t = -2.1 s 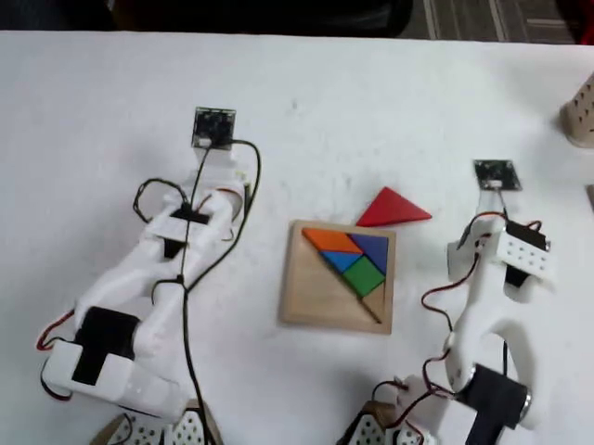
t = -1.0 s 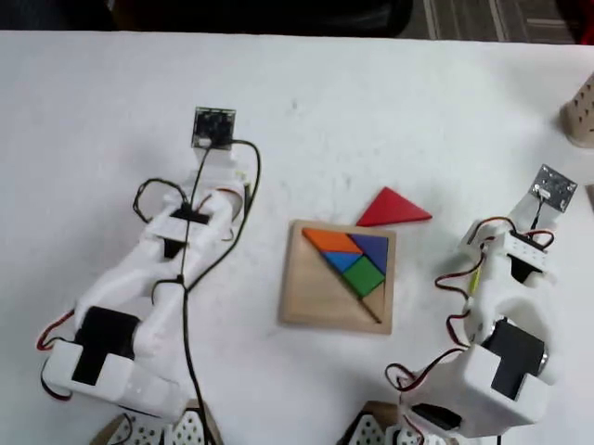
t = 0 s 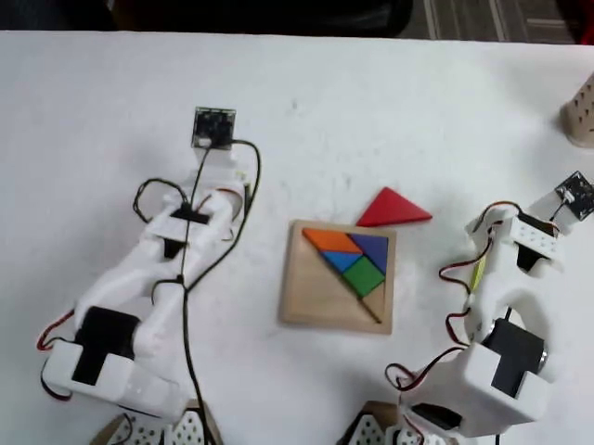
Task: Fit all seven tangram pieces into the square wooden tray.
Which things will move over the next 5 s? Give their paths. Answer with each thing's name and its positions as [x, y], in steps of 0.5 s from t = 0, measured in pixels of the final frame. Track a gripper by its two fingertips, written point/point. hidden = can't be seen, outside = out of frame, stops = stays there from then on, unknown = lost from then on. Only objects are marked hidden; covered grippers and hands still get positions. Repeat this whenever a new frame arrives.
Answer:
yellow triangle piece: [495, 275] [496, 269] [497, 268] [499, 269] [502, 270] [507, 272] [509, 271] [510, 269] [510, 272] [503, 290] [500, 299]
right gripper: [486, 250]/[503, 269] [487, 246]/[508, 268] [487, 246]/[509, 268] [490, 247]/[509, 269] [494, 249]/[511, 271] [500, 251]/[516, 273] [503, 259]/[521, 268] [512, 279]/[529, 266] [511, 286]/[521, 258] [498, 300]/[513, 276] [504, 297]/[523, 279]

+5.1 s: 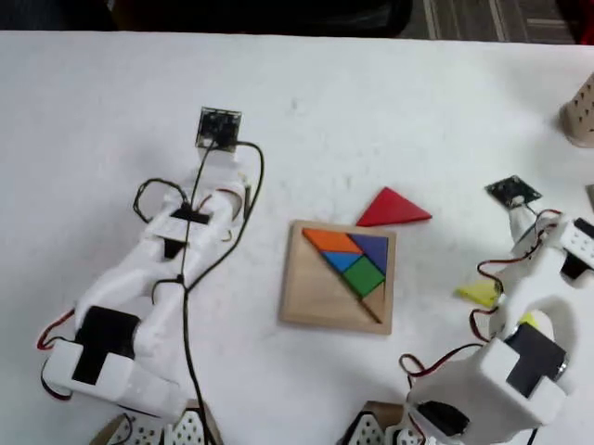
yellow triangle piece: [499, 299] [488, 307] [485, 310] [483, 310] [482, 310] [493, 302] [493, 303] [493, 303] stops
right gripper: [506, 296]/[526, 278] [492, 306]/[509, 285] [488, 309]/[502, 285] [484, 313]/[497, 288] [478, 318]/[493, 291] [486, 313]/[501, 286] [491, 320]/[508, 294] [496, 327]/[515, 301] stops

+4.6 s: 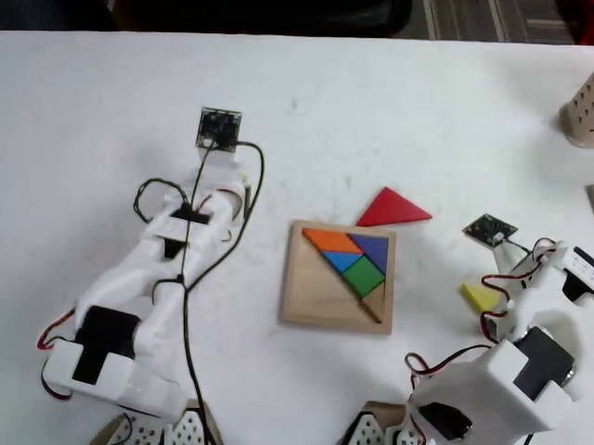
right gripper: [497, 327]/[517, 300] [492, 324]/[513, 298] [489, 321]/[510, 296] [486, 318]/[507, 294] [484, 315]/[503, 291] [486, 314]/[505, 291] [489, 315]/[508, 292] [492, 319]/[511, 294] [492, 320]/[511, 294] [490, 320]/[510, 294] [483, 319]/[502, 293]

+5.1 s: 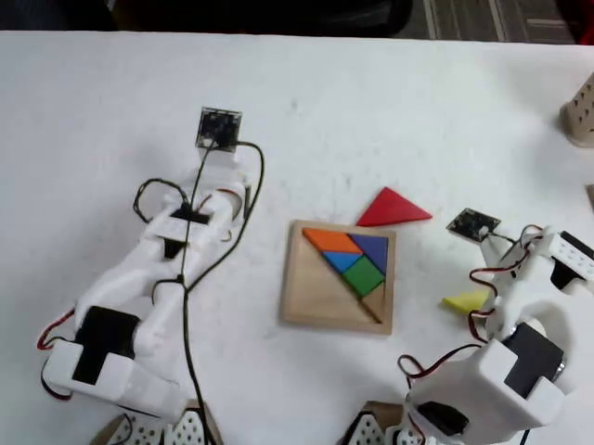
yellow triangle piece: [485, 310] [464, 299] [453, 294] [443, 289] stops
left gripper: [221, 215]/[232, 217] [221, 215]/[232, 217] [221, 215]/[232, 217] [221, 215]/[232, 217] [227, 217]/[238, 220] [260, 228]/[271, 232] [293, 239]/[303, 245] [278, 240]/[288, 246] [232, 234]/[242, 239] [186, 228]/[197, 231] [176, 227]/[187, 230]
right gripper: [481, 319]/[500, 293] [459, 309]/[477, 284] [448, 303]/[466, 279] [436, 299]/[456, 273] [438, 305]/[459, 280] [493, 335]/[512, 312] [549, 366]/[565, 343] [539, 361]/[557, 337] [486, 332]/[508, 306] [434, 303]/[458, 274] [427, 294]/[451, 267]

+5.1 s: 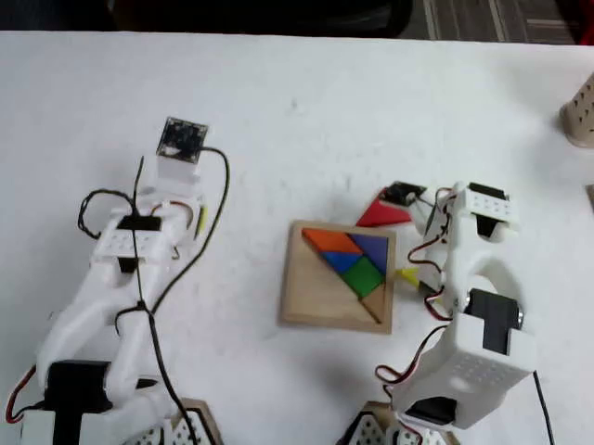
yellow triangle piece: [440, 286] [440, 286] [437, 291] [438, 288] [440, 287] [443, 283] [444, 281] [438, 299] [395, 359] [395, 359] [400, 355]
right gripper: [428, 293]/[451, 267] [426, 292]/[447, 265] [423, 296]/[445, 269] [431, 296]/[451, 270] [437, 296]/[455, 269] [436, 291]/[455, 266] [439, 292]/[457, 265] [433, 305]/[451, 278] [415, 287]/[436, 264] [404, 347]/[426, 321] [404, 369]/[426, 341]

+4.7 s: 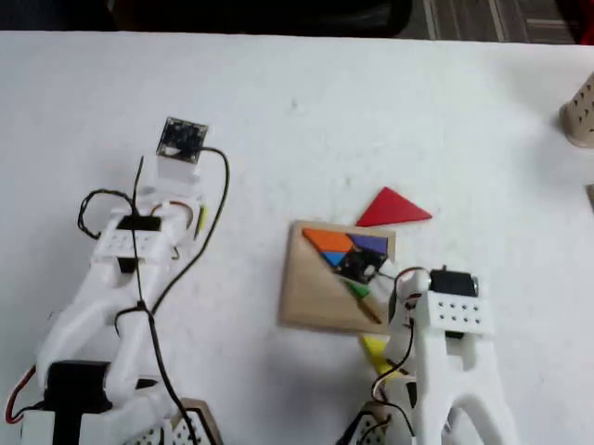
yellow triangle piece: [395, 359] [403, 353] [410, 346] [418, 340] [414, 343] [416, 340] [426, 326] [410, 309] [394, 293] [342, 276] [325, 278]
right gripper: [399, 371]/[422, 343] [407, 367]/[428, 339] [415, 364]/[434, 335] [423, 361]/[440, 331] [404, 369]/[422, 333] [408, 362]/[423, 329] [423, 347]/[439, 316] [401, 321]/[422, 300] [378, 296]/[406, 283] [327, 272]/[358, 266] [309, 266]/[341, 262]

